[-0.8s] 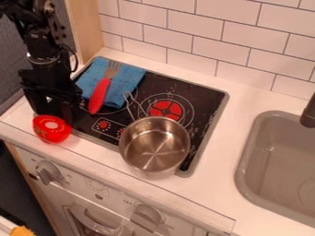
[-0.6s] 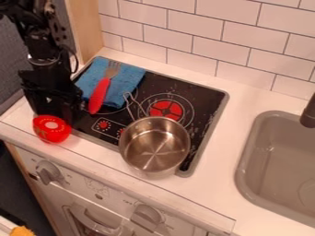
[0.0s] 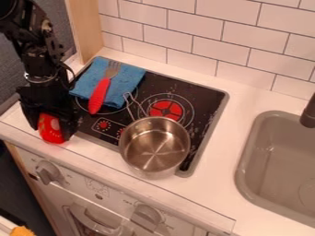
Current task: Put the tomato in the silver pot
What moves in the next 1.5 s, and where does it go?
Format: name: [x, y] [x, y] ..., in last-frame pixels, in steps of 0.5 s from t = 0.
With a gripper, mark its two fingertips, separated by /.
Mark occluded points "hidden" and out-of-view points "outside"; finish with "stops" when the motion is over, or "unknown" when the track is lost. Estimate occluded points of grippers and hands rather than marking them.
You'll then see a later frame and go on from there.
red toy tomato half: [52, 128] [62, 130] [105, 132] [148, 134]
black robot gripper: [35, 129]/[66, 139] [47, 127]/[72, 138] [91, 128]/[115, 141] [135, 129]/[157, 144]

